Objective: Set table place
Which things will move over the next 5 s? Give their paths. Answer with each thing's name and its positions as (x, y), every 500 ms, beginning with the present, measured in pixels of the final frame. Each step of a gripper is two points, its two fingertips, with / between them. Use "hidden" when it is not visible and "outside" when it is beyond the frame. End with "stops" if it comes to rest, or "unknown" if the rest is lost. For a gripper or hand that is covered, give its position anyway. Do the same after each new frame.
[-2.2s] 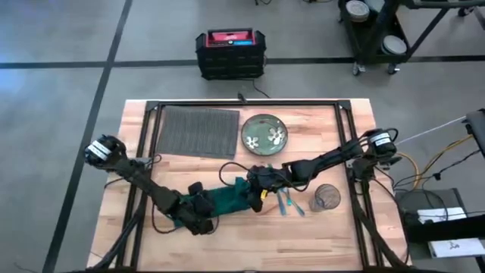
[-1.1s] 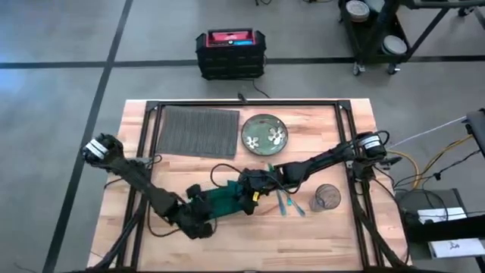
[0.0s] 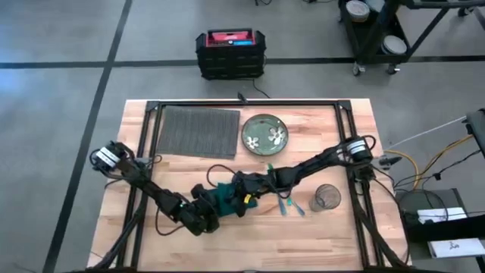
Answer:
left gripper: (211, 203)/(214, 206) (209, 203)/(211, 207) (205, 203)/(208, 208) (205, 203)/(208, 209) (205, 201)/(207, 209) (210, 199)/(212, 208) (207, 198)/(210, 207) (206, 198)/(210, 208) (212, 197)/(215, 207) (222, 195)/(226, 205) (229, 196)/(231, 202)
right gripper: (227, 195)/(229, 198) (222, 198)/(224, 201) (219, 198)/(221, 201) (217, 197)/(219, 201) (221, 195)/(224, 202) (240, 190)/(242, 200) (242, 193)/(244, 203) (241, 193)/(243, 202) (240, 194)/(242, 201) stops

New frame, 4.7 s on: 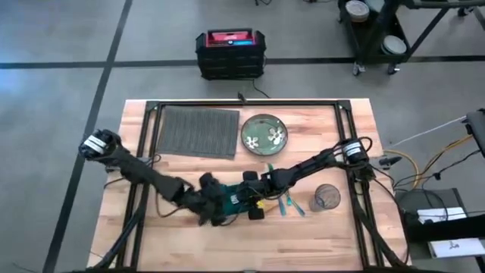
left gripper: (227, 194)/(230, 204) (230, 197)/(232, 201) (199, 206)/(200, 209) (193, 209)/(195, 212) (197, 206)/(199, 209) (195, 203)/(193, 212) (204, 202)/(206, 210) (201, 202)/(203, 208) (198, 202)/(199, 206) (195, 203)/(197, 207) (195, 209)/(197, 213)

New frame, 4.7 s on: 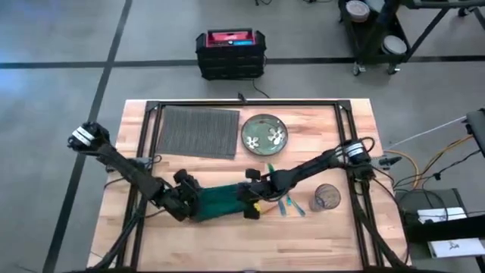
dark green cloth napkin: (221, 202) (221, 208) (221, 212) (217, 210) (210, 210) (207, 211) (208, 211) (208, 211) (207, 211) (207, 213) (204, 216)
left gripper: (194, 203)/(196, 207) (196, 213)/(198, 217) (200, 217)/(201, 221) (199, 218)/(200, 222) (192, 219)/(194, 224) (191, 219)/(192, 226) (192, 218)/(193, 227) (192, 219)/(193, 226) (193, 220)/(193, 226) stops
right gripper: (236, 193)/(237, 196) (233, 186)/(235, 190) (235, 188)/(237, 193) (233, 190)/(236, 196) (230, 188)/(233, 196) (228, 195)/(230, 204) (226, 202)/(227, 210) (225, 202)/(227, 210) stops

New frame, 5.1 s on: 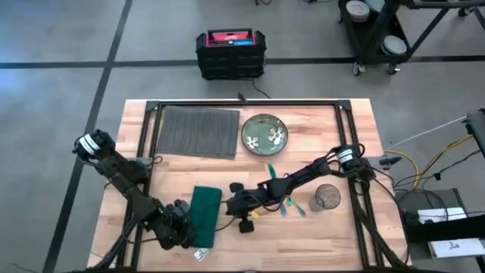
dark green cloth napkin: (203, 217) (196, 221) (194, 221) (193, 223) (192, 223) (192, 222) (187, 206) stops
left gripper: (189, 223)/(190, 227) (185, 223)/(186, 227) (183, 222)/(184, 229) (182, 224)/(183, 231) (185, 219)/(184, 225) (189, 212)/(186, 218) (183, 199)/(182, 205) (190, 199)/(189, 211) stops
right gripper: (222, 205)/(224, 212) (213, 209)/(214, 216) (204, 211)/(206, 217) (205, 210)/(208, 216) (208, 207)/(210, 214) (210, 205)/(212, 213) (230, 190)/(233, 200) (257, 181)/(263, 191) (271, 184)/(281, 190) (275, 188)/(284, 190) (276, 189)/(285, 189)

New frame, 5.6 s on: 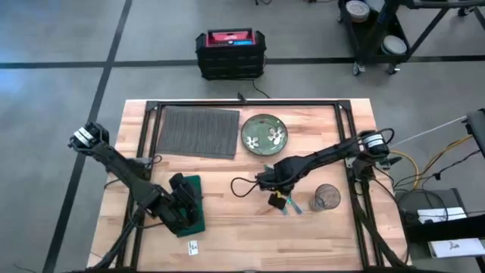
dark green cloth napkin: (187, 206) (187, 206) (187, 206) (187, 206) (187, 206) (188, 206) (194, 206) (199, 204) stops
teal-handled fork: (288, 198) (288, 200) (287, 201) (287, 201) (286, 198) hidden hidden hidden (199, 198) stops
teal knife: (276, 190) (276, 190) (276, 190) (275, 190) (269, 194) (265, 197) stops
right gripper: (276, 187)/(284, 187) (277, 189)/(284, 188) (278, 190)/(285, 189) (278, 191)/(283, 190) (276, 192)/(280, 190) (261, 190)/(264, 190) (232, 194)/(234, 196) (205, 199)/(207, 202) (196, 197)/(197, 200) (197, 195)/(198, 197) (200, 194)/(201, 197)

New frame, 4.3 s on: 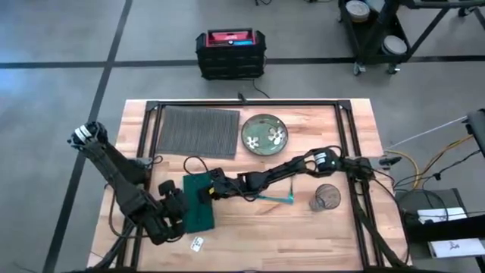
dark green cloth napkin: (199, 202) (199, 202) (199, 203) (199, 203) (199, 203) (198, 203) (197, 203) (196, 203) (196, 203) (192, 204) (182, 207)
teal-handled fork: (197, 197) (198, 197) (199, 198) (200, 202) (201, 206) (200, 206) (200, 206) (199, 206) (199, 206) (194, 207) (184, 210)
left gripper: (183, 202)/(186, 213) (184, 203)/(186, 213) (184, 203)/(186, 213) (185, 204)/(186, 213) (185, 206)/(186, 213) (185, 206)/(186, 213) (185, 207)/(186, 213) (185, 207)/(187, 212) (187, 208)/(188, 212) (184, 209)/(185, 213) (175, 210)/(177, 214)
right gripper: (196, 195)/(197, 197) (198, 194)/(200, 197) (201, 194)/(201, 196) (199, 194)/(201, 196) (198, 195)/(201, 196) (197, 195)/(201, 197) (196, 195)/(200, 198) (197, 193)/(201, 198) (201, 190)/(204, 197) (214, 193)/(217, 203) (221, 195)/(224, 205)

